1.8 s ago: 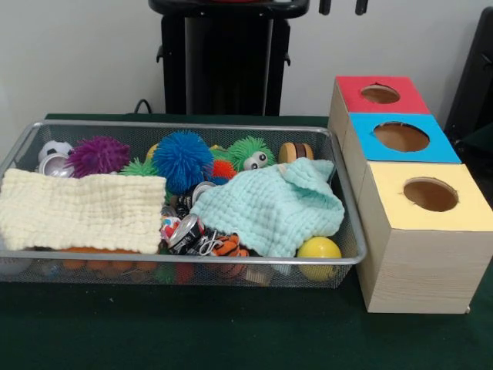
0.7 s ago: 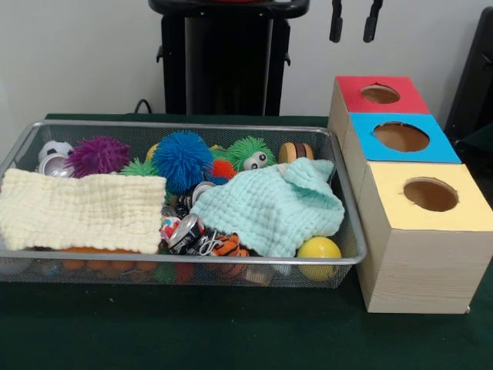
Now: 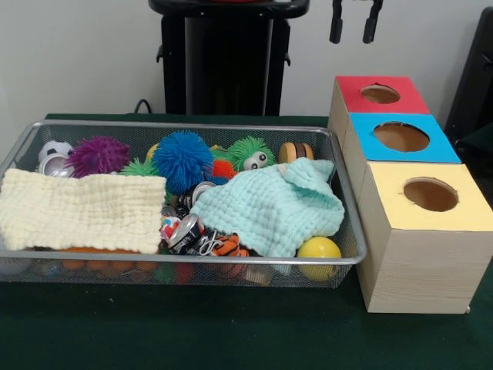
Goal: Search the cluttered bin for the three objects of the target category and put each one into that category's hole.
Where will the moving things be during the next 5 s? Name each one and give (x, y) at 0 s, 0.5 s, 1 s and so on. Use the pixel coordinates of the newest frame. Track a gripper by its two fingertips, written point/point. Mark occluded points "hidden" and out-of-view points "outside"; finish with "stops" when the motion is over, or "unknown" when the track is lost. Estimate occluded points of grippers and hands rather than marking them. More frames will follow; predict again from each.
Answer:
gripper: (359, 42)/(336, 42) (362, 41)/(339, 41) (350, 42)/(326, 41) (304, 47)/(278, 45) (276, 56)/(250, 54) (280, 76)/(255, 75) (281, 87)/(257, 87) (279, 100)/(254, 100) (277, 114)/(252, 114) (279, 125)/(253, 124) (276, 135)/(250, 135)

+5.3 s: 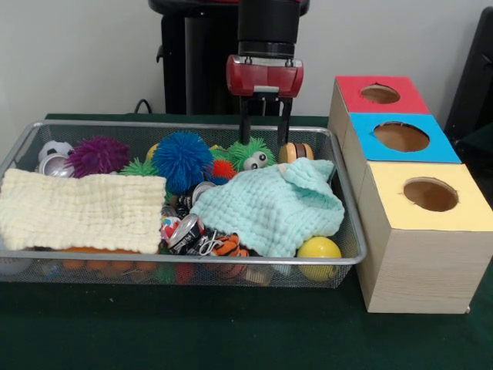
gripper: (273, 144)/(246, 143) (279, 168)/(251, 167) (291, 179)/(263, 178) (288, 172)/(261, 171) (272, 167)/(246, 165) (267, 170)/(241, 168) (260, 173)/(234, 170) (251, 182)/(224, 179) (258, 186)/(230, 184) (273, 191)/(245, 189) (290, 191)/(263, 190)

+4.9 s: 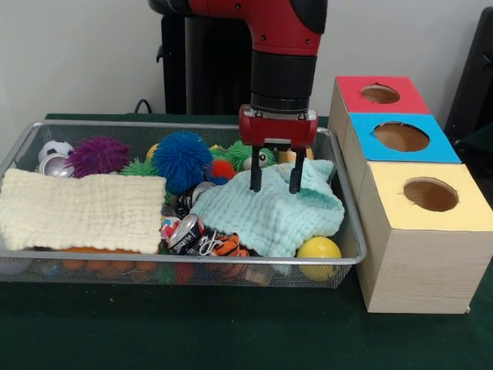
mint green cloth: (271, 207) (272, 207) (270, 205) (267, 204) (266, 203) (260, 200) (244, 192) (228, 188) (222, 193) stops
blue spiky ball: (183, 162) (183, 162) (183, 162) (183, 163) (182, 165) (180, 166) (173, 166) (167, 165) (176, 167) stops
gripper: (283, 191)/(255, 190) (310, 192)/(283, 192) (303, 194)/(279, 194) (287, 198)/(264, 197) (281, 203)/(258, 202) (268, 194)/(243, 193) (198, 169)/(198, 169) (183, 158)/(183, 158) (143, 127)/(143, 127) (125, 117)/(103, 115) (151, 117)/(120, 115)

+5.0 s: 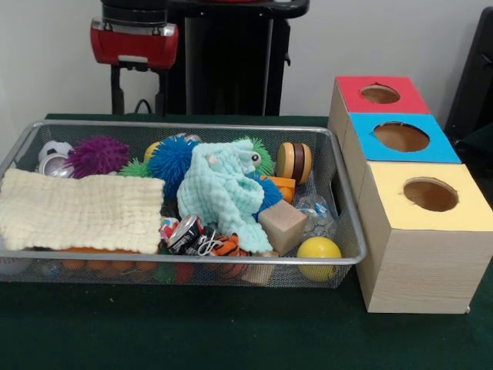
gripper: (151, 117)/(120, 115) (187, 119)/(155, 119) (236, 120)/(205, 121) (279, 121)/(251, 122) (278, 139)/(251, 139) (272, 152)/(245, 150) (293, 149)/(268, 147) (301, 154)/(276, 152) (288, 167)/(263, 164) (285, 172)/(261, 169) (290, 182)/(265, 180)

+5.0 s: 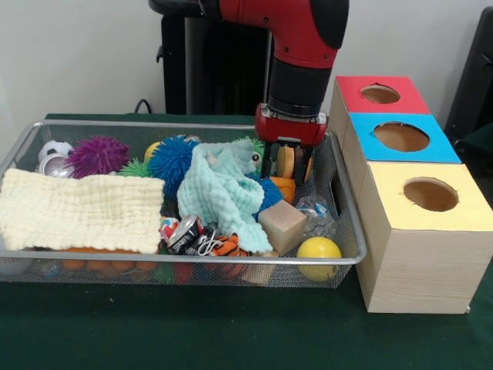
gripper: (290, 182)/(265, 179) (296, 191)/(271, 189) (311, 190)/(285, 189) (323, 187)/(297, 187) (322, 187)/(296, 186) (325, 190)/(299, 190) (330, 185)/(302, 185) (333, 191)/(305, 190) (327, 200)/(300, 198) (322, 204)/(296, 202) (324, 212)/(297, 211)

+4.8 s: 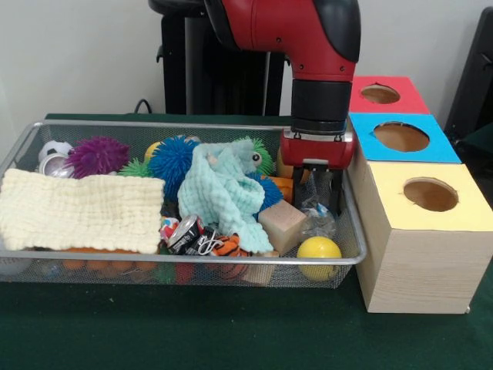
crushed clear plastic bottle: (315, 220) (313, 223) (309, 223) (310, 214) (310, 190) (300, 177) (297, 157) (299, 135) (307, 115) (314, 104) (325, 103)
wooden cube: (282, 227) (278, 227) (272, 226) (273, 226) (280, 228) (284, 229) stops
gripper: (324, 211)/(297, 209) (311, 214)/(311, 214) (309, 212)/(309, 212) (310, 199)/(310, 199) (311, 173)/(311, 173) (299, 161)/(299, 161) (295, 142)/(295, 142) (302, 117)/(302, 117) (310, 97)/(310, 97) (317, 90)/(317, 90) (328, 88)/(328, 88)

